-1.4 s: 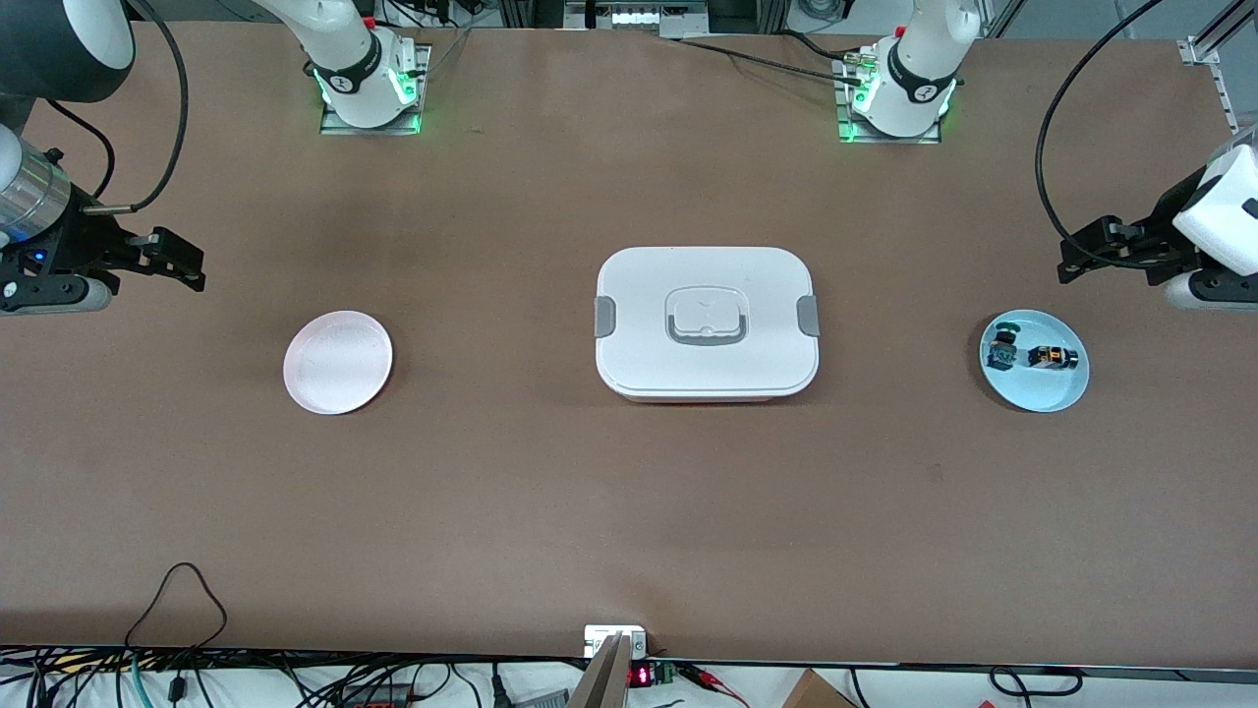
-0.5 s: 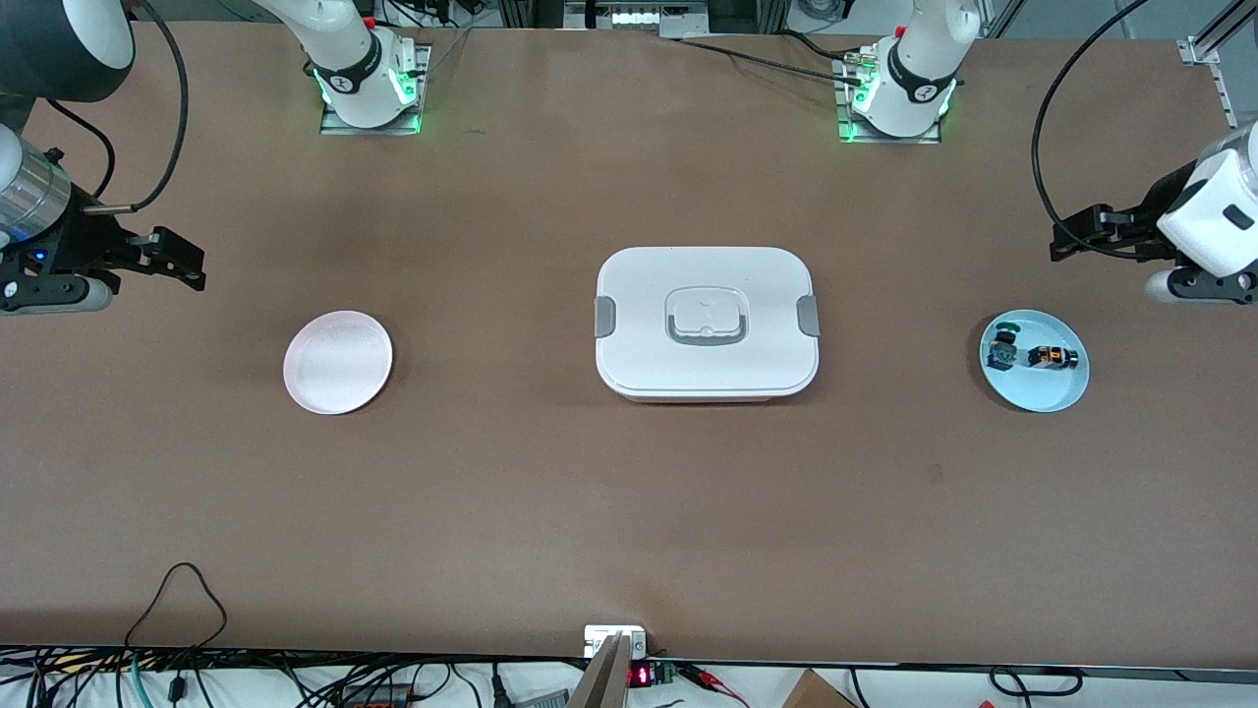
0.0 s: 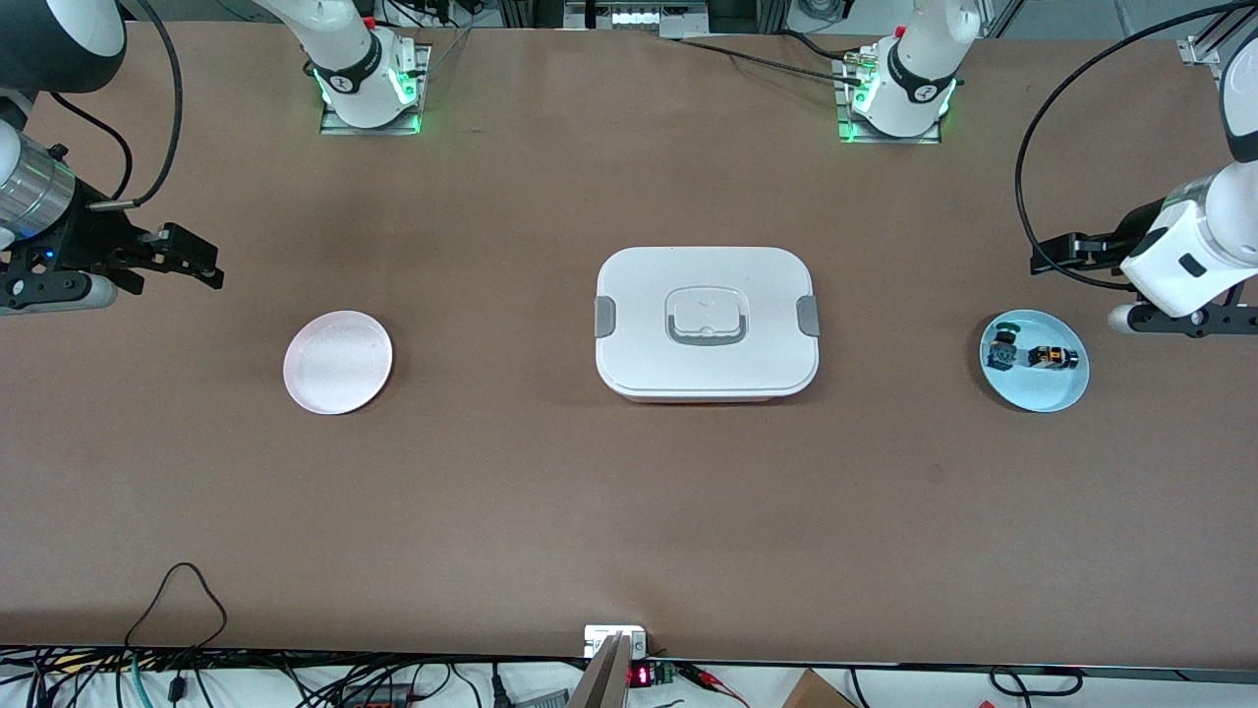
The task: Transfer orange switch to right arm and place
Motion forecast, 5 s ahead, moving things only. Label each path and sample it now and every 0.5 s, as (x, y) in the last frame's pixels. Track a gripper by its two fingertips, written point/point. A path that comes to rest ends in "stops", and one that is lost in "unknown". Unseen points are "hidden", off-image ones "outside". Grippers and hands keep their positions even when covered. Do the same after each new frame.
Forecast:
robot's left gripper: (1034, 266)/(1108, 268) (1013, 266)/(1083, 268) (1019, 279)/(1084, 276) (1024, 296)/(1084, 292) (1048, 321)/(1104, 317) (1053, 338)/(1108, 335) (1045, 356)/(1099, 357) (1046, 355)/(1099, 356) (1034, 356)/(1086, 359) stops

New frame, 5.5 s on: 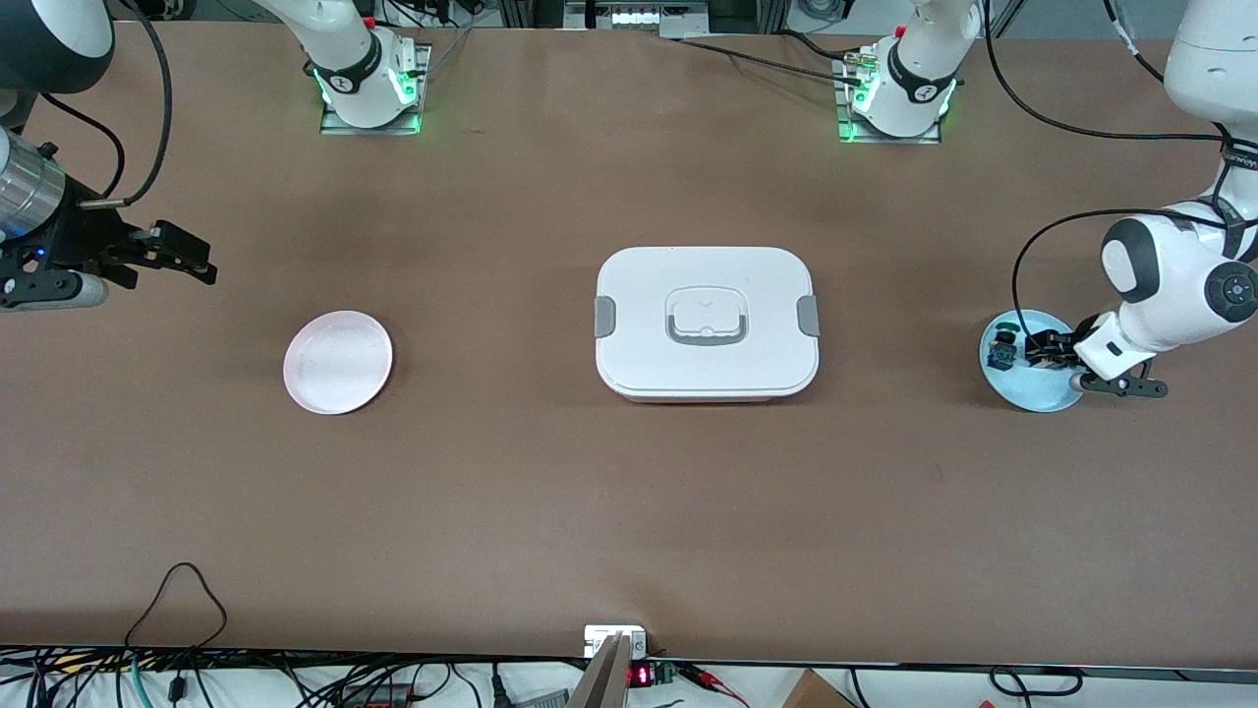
orange and black switch: (1054, 358) (1054, 358) (1054, 358) (1064, 356) (1079, 346) (1097, 335) (1116, 323) (1110, 315) (1086, 309) (1035, 303) (956, 290)
robot's left gripper: (1029, 355)/(1080, 361) (1027, 357)/(1077, 362) (1031, 359)/(1068, 364) (1038, 361)/(1077, 367) (1057, 354)/(1099, 362) (1073, 340)/(1117, 349) (1086, 327)/(1131, 337) (1089, 315)/(1131, 329) (1057, 302)/(1089, 327) (1011, 285)/(1030, 321) (954, 271)/(960, 318)

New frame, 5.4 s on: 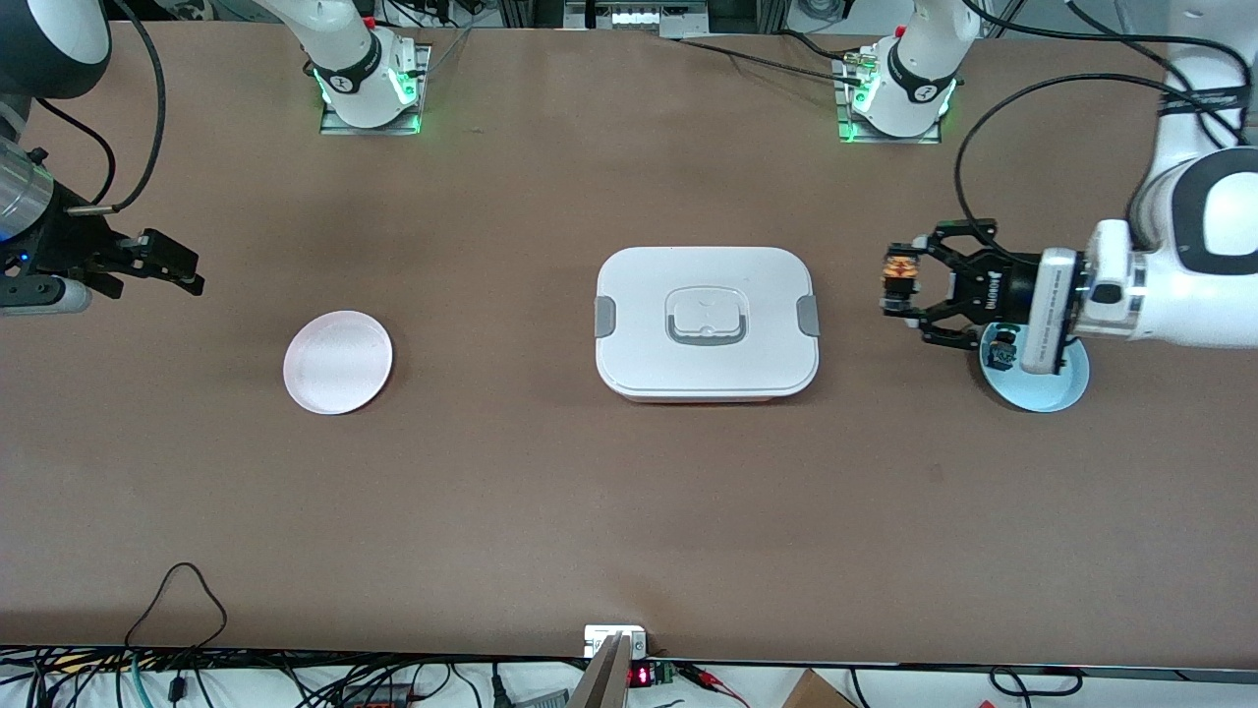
orange and black switch: (898, 281) (816, 270) (762, 266) (721, 266) (690, 267) (674, 267) (668, 269) stops
robot's left gripper: (887, 252)/(882, 306) (807, 228)/(794, 287) (759, 231)/(746, 289) (713, 237)/(701, 293) (681, 235)/(669, 290) (668, 239)/(657, 293) (660, 241)/(651, 295) stops
robot's right gripper: (122, 291)/(197, 288) (112, 297)/(186, 295) (115, 291)/(189, 289) (143, 276)/(215, 266) (214, 260)/(262, 245) (322, 257)/(320, 226) (417, 258)/(384, 225) (523, 262)/(498, 228) (615, 260)/(606, 235) (630, 252)/(624, 229) (652, 251)/(652, 231)

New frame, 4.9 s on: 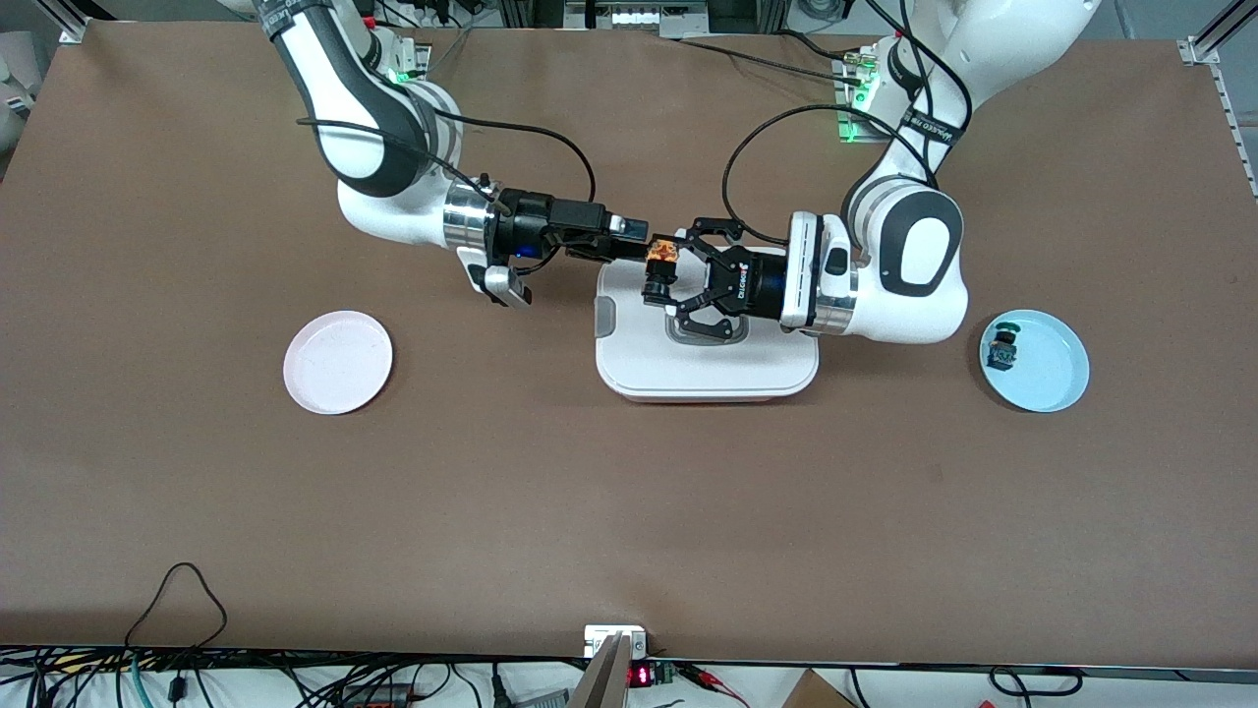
orange and black switch: (658, 271) (658, 271) (658, 271) (658, 271) (648, 276) (600, 295) (500, 286) (409, 264) (372, 255) (278, 270) (231, 258)
robot's left gripper: (651, 243)/(643, 296) (651, 243)/(643, 296) (651, 244)/(644, 298) (651, 245)/(644, 298) (658, 239)/(649, 310) (659, 239)/(651, 310) (696, 242)/(685, 311) (770, 242)/(754, 307) (828, 248)/(811, 309) (880, 253)/(864, 313) (935, 243)/(930, 304)
robot's right gripper: (648, 252)/(647, 231) (669, 252)/(672, 238) (678, 254)/(681, 247) (678, 255)/(680, 248) (669, 262)/(671, 255) (617, 282)/(615, 276) (539, 271)/(535, 264) (420, 238)/(410, 230) (391, 234)/(387, 225) (286, 253)/(293, 248) (214, 250)/(234, 250)

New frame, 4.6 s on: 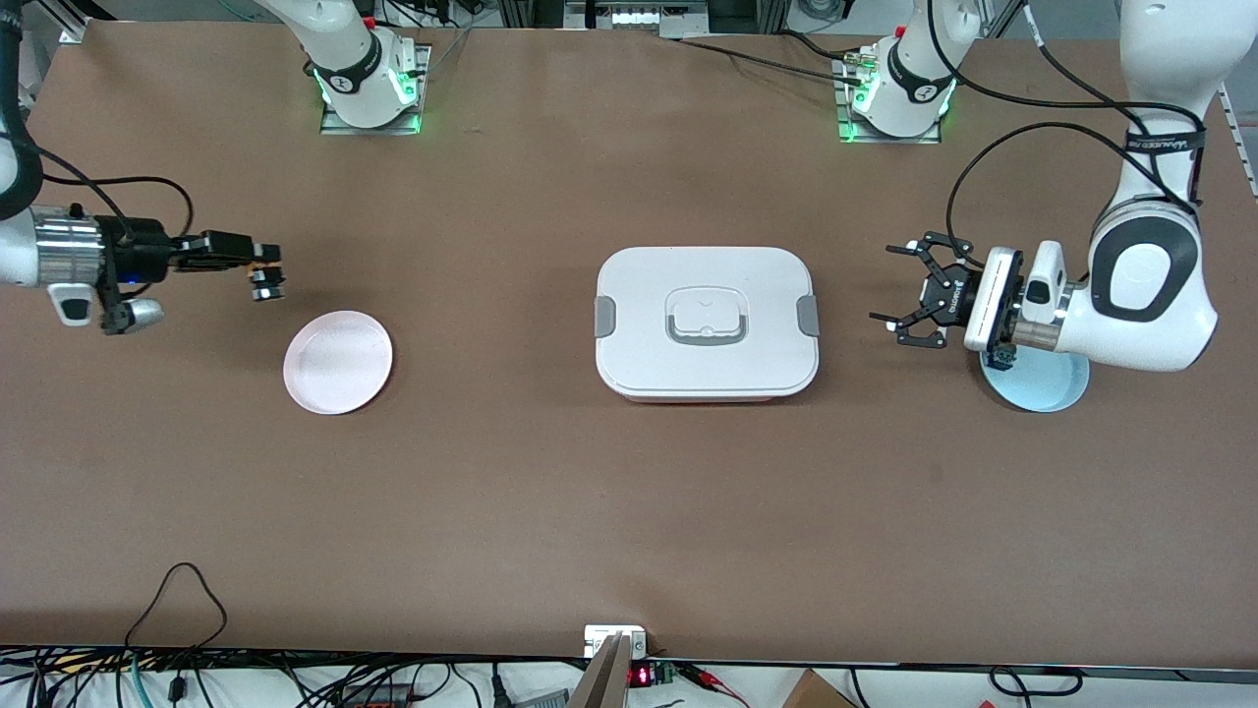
orange and black switch: (265, 273) (226, 256) (218, 252) (260, 268) (301, 289) (325, 329) (336, 340) (346, 347) (361, 355) stops
robot's left gripper: (884, 252)/(869, 312) (943, 243)/(940, 304) (1010, 259)/(1033, 312) (1032, 266)/(1079, 304) (1007, 267)/(1067, 278) (1009, 273)/(1080, 283) (1001, 291)/(1072, 292) (1019, 291)/(1092, 292) (1040, 293)/(1116, 293) (1061, 295)/(1136, 293) (1055, 291)/(1131, 290)
robot's right gripper: (273, 256)/(282, 252) (211, 246)/(232, 246) (212, 235)/(236, 235) (257, 257)/(278, 256) (296, 283)/(316, 282) (318, 325)/(337, 324) (329, 332)/(348, 331) (335, 337)/(354, 335) (351, 344)/(369, 341) (351, 350)/(369, 346) (348, 355)/(366, 351)

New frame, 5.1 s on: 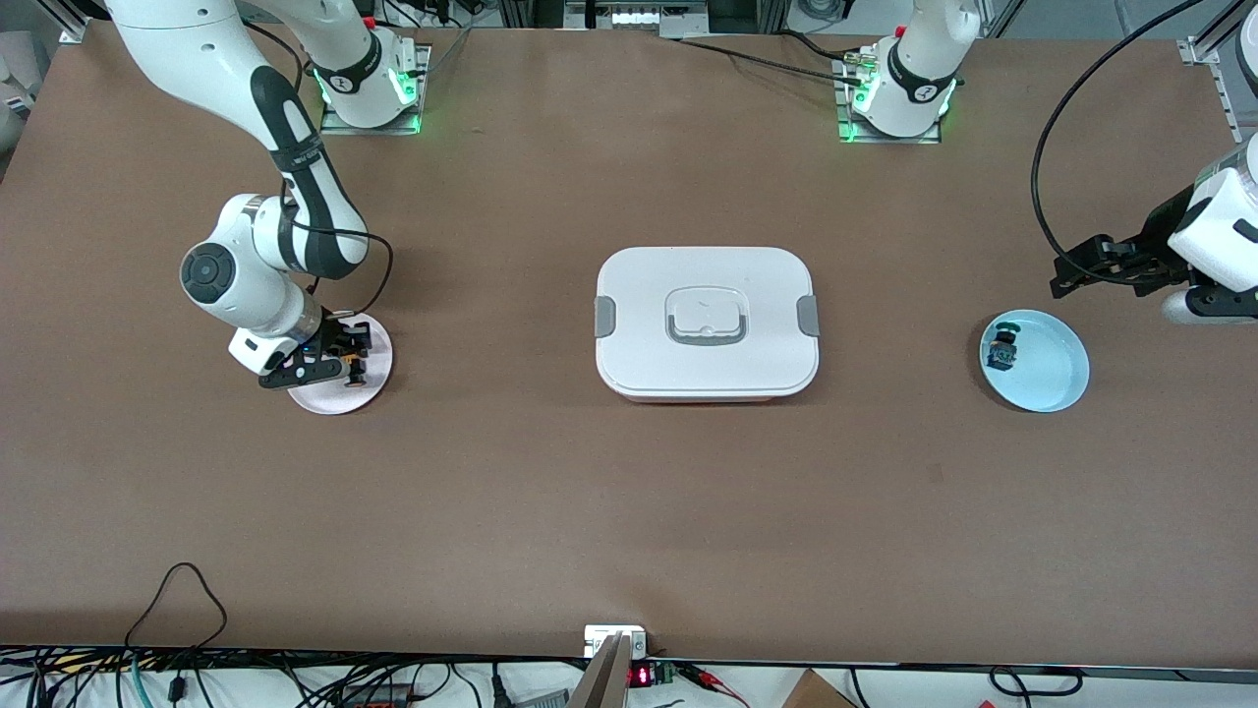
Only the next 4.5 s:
robot's right gripper: (344, 355)/(362, 352) (331, 359)/(361, 354) (285, 348)/(337, 340) (186, 282)/(253, 268) (150, 257)/(221, 242) (138, 236)/(213, 224) (127, 213)/(205, 203) (115, 220)/(195, 212) (109, 234)/(190, 227) (121, 246)/(200, 239)

